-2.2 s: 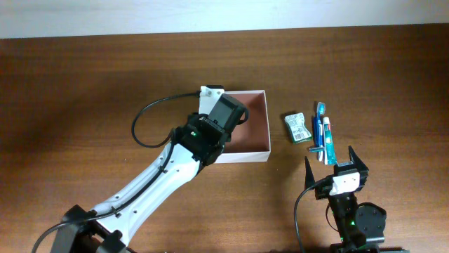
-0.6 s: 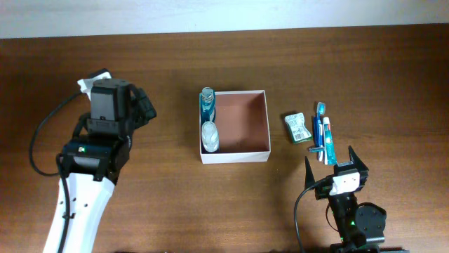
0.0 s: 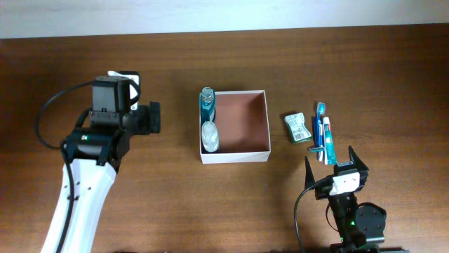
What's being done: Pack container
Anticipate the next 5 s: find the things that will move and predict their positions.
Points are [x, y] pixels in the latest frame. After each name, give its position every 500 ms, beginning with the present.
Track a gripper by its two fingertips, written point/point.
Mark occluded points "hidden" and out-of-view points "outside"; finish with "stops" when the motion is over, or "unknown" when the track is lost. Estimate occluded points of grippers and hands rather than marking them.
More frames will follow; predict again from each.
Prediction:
robot's right gripper: [307, 157]/[345, 149] [307, 157]/[344, 149] [307, 157]/[345, 149] [302, 158]/[331, 153] [307, 140]/[341, 140] [307, 115]/[343, 120] [303, 113]/[338, 114] [281, 123]/[310, 116] [285, 121]/[303, 117] [290, 116]/[307, 113] [294, 121]/[311, 118]

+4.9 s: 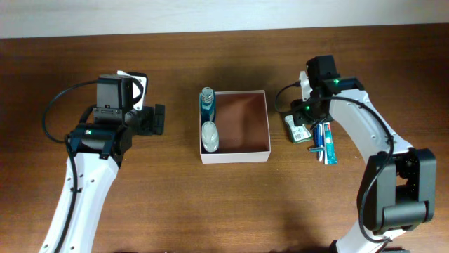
green soap packet: [297, 128] [297, 128] [297, 128] [297, 128] [299, 129] [302, 128] [296, 124] [276, 122] [256, 120] [243, 120] [240, 123]
robot's right gripper: [295, 119]/[312, 116] [292, 126]/[309, 123] [289, 132]/[307, 129] [287, 132]/[305, 129] [288, 131]/[303, 127] [292, 133]/[301, 132] [296, 119]/[304, 118] [263, 110]/[272, 109] [236, 116]/[245, 114] [233, 119]/[241, 118] [231, 123]/[239, 122]

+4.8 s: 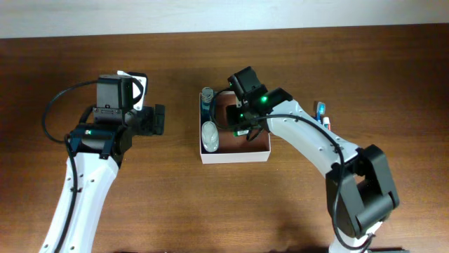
green soap packet: [241, 122] [239, 124] [238, 123] [236, 122] [230, 123] stops
robot's right gripper: [232, 121]/[240, 120] [230, 124]/[238, 123] [229, 121]/[237, 120] [227, 121]/[238, 120] [229, 124]/[240, 122] [261, 86]/[275, 85] [333, 110]/[348, 114] [322, 127]/[338, 130] [319, 134]/[338, 136] [323, 126]/[339, 127] [323, 127]/[333, 127]

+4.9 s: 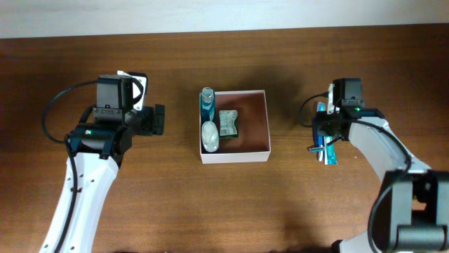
teal toothpaste tube: [329, 141] [329, 141] [329, 141] [330, 141] [332, 144] [338, 117] [286, 116] [254, 121] [250, 125] [249, 129] [247, 129]
robot's right gripper: [324, 125]/[335, 125] [324, 129]/[328, 129] [324, 129]/[328, 129] [325, 132]/[328, 131] [328, 135]/[329, 135] [332, 105]/[332, 105] [277, 103]/[278, 103] [245, 107]/[245, 107] [242, 113]/[243, 113] [244, 115]/[247, 115] [245, 119]/[249, 119]

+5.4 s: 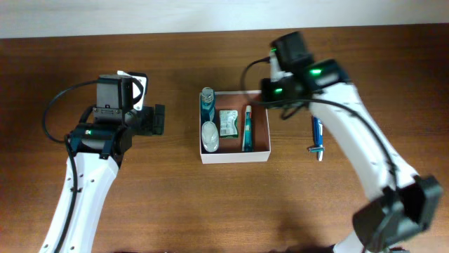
blue disposable razor: [316, 136] [316, 136] [316, 136] [316, 136] [316, 136] [315, 136] [314, 136] [313, 133] [312, 131] [308, 125] [292, 109]
robot's right gripper: [268, 98]/[273, 98] [307, 104]/[342, 110] [309, 128]/[329, 130] [316, 133]/[319, 133] [315, 131]/[318, 132] [312, 135]/[317, 135] [310, 136]/[316, 136] [314, 136]/[314, 136] [315, 134]/[315, 134] [303, 122]/[303, 122] [288, 107]/[288, 107]

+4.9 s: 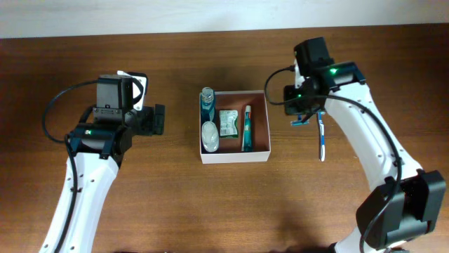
blue disposable razor: [298, 108] [265, 112] [256, 118] [252, 122] [248, 126] [246, 129] [242, 133] stops
robot's right gripper: [294, 106]/[294, 106] [259, 109]/[260, 109] [255, 116]/[255, 116] [251, 119]/[251, 119] [246, 124]/[246, 124] [245, 126]/[245, 126] [244, 126]/[246, 126] [247, 111]/[249, 111] [287, 101]/[300, 101] [305, 117]/[337, 122] [314, 130]/[331, 132]

